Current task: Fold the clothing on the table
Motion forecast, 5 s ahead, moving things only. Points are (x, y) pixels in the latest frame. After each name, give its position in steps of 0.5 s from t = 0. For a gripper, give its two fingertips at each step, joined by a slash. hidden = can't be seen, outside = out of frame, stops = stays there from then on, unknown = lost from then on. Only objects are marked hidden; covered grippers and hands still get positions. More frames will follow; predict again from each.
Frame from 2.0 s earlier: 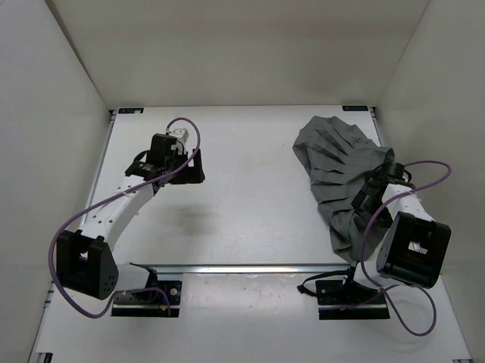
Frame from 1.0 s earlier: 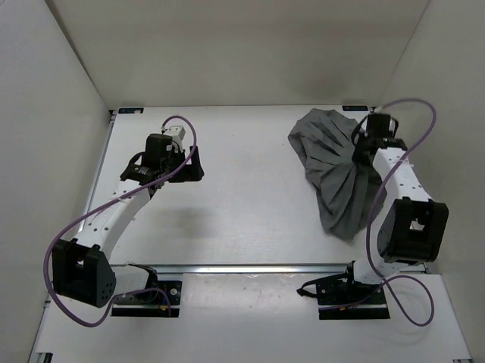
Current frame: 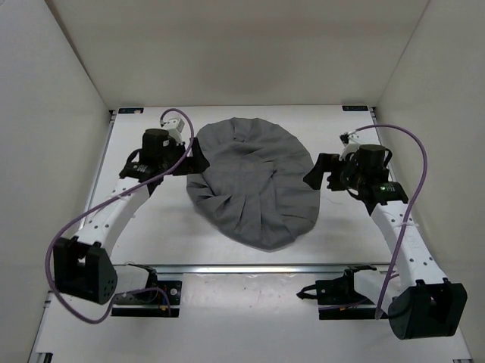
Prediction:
grey pleated skirt: (254, 181) (254, 181) (254, 181) (254, 181) (254, 180) (254, 180) (255, 182) (258, 170) (265, 131) (255, 104) (258, 215)
robot's left gripper: (186, 165)/(209, 164) (194, 155)/(215, 150) (178, 154)/(198, 147) (175, 159)/(196, 152) (176, 157)/(196, 150) (183, 159)/(202, 152) (196, 155)/(210, 151) (204, 157)/(205, 157) (205, 100)/(205, 100) (198, 107)/(198, 107) (198, 205)/(198, 205)
robot's right gripper: (303, 179)/(324, 178) (278, 167)/(296, 170) (264, 152)/(283, 156) (262, 164)/(278, 167) (270, 168)/(273, 168) (268, 157)/(268, 157) (266, 172)/(266, 172) (266, 175)/(266, 175) (304, 98)/(304, 98) (320, 130)/(320, 130) (312, 205)/(312, 205)

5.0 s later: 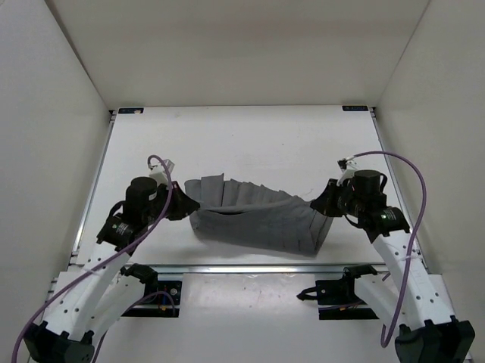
grey pleated skirt: (258, 216) (260, 178) (253, 99) (250, 210) (245, 240) (241, 241) (239, 237) (239, 237) (241, 224) (244, 201) (246, 188)
robot's left gripper: (198, 205)/(198, 205) (210, 139)/(210, 139) (202, 108)/(202, 108) (191, 201)/(191, 201) (197, 207)/(197, 207) (178, 213)/(201, 211) (200, 207)/(200, 207) (198, 233)/(198, 233) (201, 229)/(201, 229) (212, 191)/(212, 191) (204, 181)/(205, 181)
robot's right gripper: (312, 205)/(312, 205) (317, 141)/(317, 141) (330, 116)/(330, 116) (311, 207)/(311, 207) (305, 214)/(305, 214) (300, 225)/(315, 228) (304, 225)/(304, 225) (295, 241)/(295, 241) (289, 229)/(289, 229) (293, 181)/(301, 184) (296, 193)/(315, 196)

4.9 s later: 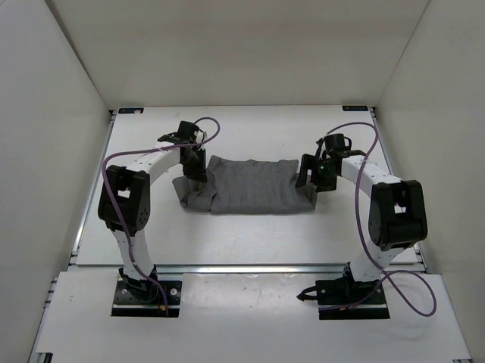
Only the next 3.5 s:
grey pleated skirt: (246, 188) (246, 187) (249, 182) (255, 170) (253, 174) (249, 174) stops
robot's left gripper: (204, 180)/(208, 180) (200, 193)/(200, 193) (215, 193)/(215, 193) (245, 184)/(245, 184) (244, 184)/(244, 184) (214, 176)/(225, 171) (227, 153)/(228, 153) (222, 205)/(222, 205)
robot's right gripper: (297, 186)/(314, 189) (299, 193)/(307, 194) (303, 176)/(303, 176) (256, 157)/(256, 157) (244, 179)/(244, 179) (233, 159)/(246, 158) (276, 160)/(276, 160) (269, 178)/(269, 178)

